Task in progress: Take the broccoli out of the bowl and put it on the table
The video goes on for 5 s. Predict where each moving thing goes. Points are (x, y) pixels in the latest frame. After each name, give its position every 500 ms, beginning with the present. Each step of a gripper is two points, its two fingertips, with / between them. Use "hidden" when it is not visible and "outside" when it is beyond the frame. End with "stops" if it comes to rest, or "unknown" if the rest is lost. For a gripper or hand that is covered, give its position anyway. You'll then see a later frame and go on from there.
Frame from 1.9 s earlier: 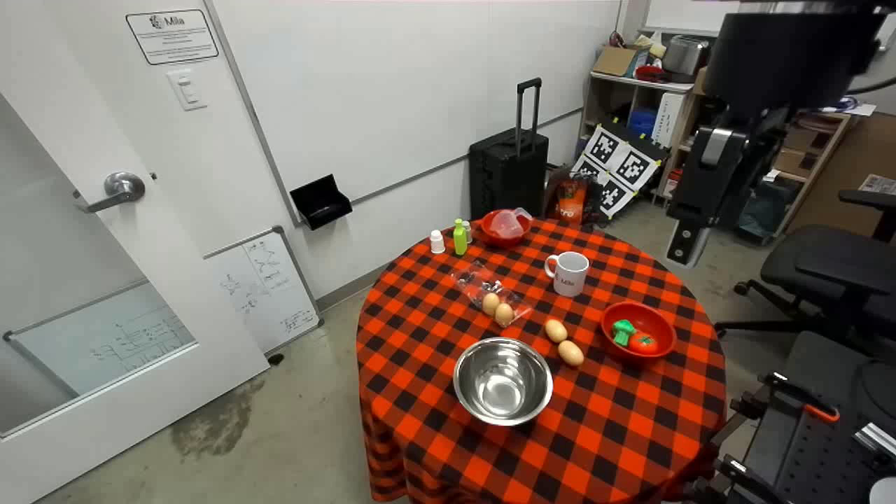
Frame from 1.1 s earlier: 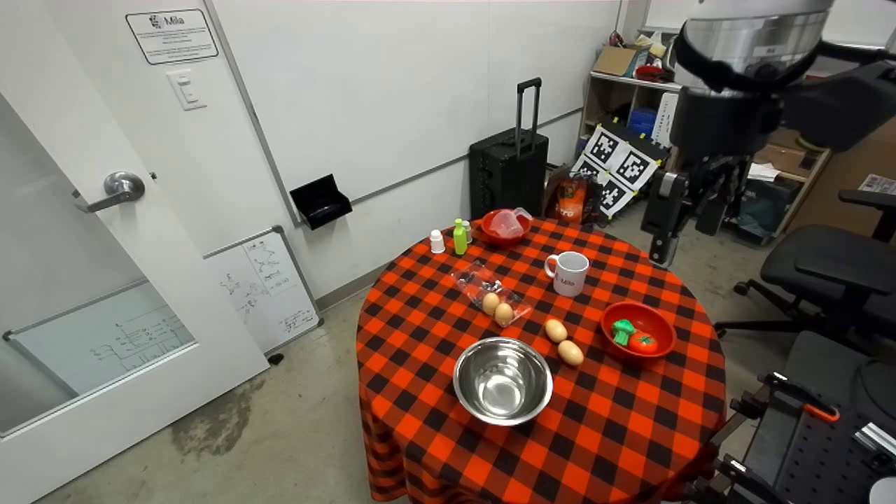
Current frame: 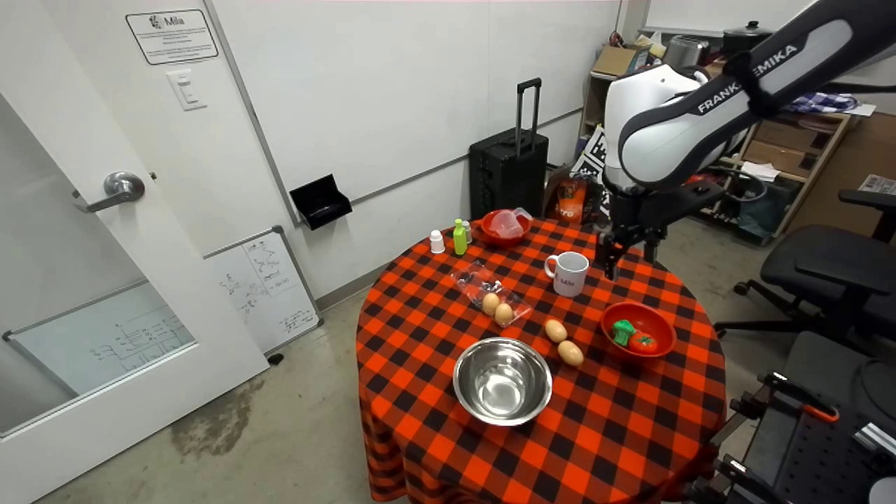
gripper: (648, 261)/(613, 278) (651, 277)/(616, 291) (647, 295)/(610, 305) (649, 297)/(616, 313) (648, 297)/(620, 315) (653, 302)/(631, 320) (645, 311)/(626, 329) (638, 314)/(619, 332) (637, 314)/(618, 332) (640, 321)/(621, 339) (637, 331)/(622, 345)

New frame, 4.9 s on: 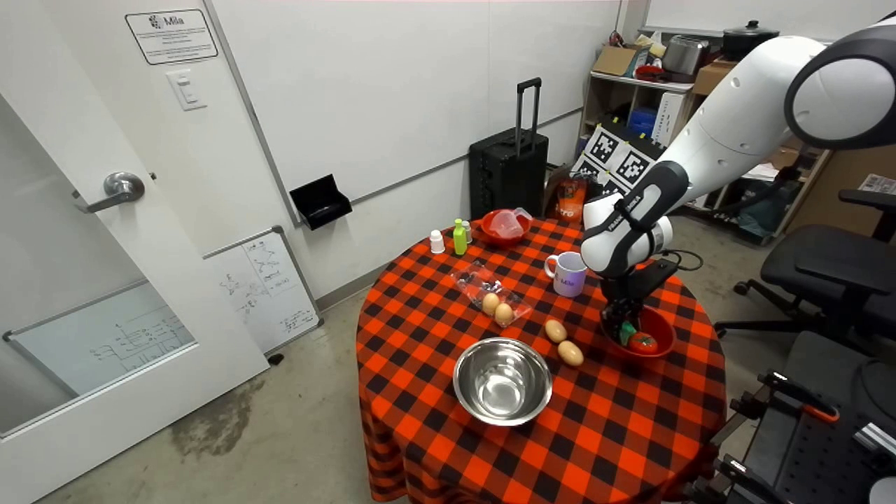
green toy broccoli: (623, 332) (624, 331) (620, 316) (615, 297) (604, 289) (588, 292) (573, 295) (566, 301) (565, 307) stops
gripper: (637, 329)/(622, 344) (635, 333)/(624, 344) (635, 317)/(625, 326) (634, 293)/(624, 300) (617, 278)/(607, 287) (601, 283)/(592, 291) (586, 289)/(578, 298) (579, 294)/(570, 303) (574, 287)/(558, 301) (578, 273)/(556, 290) (585, 269)/(560, 284)

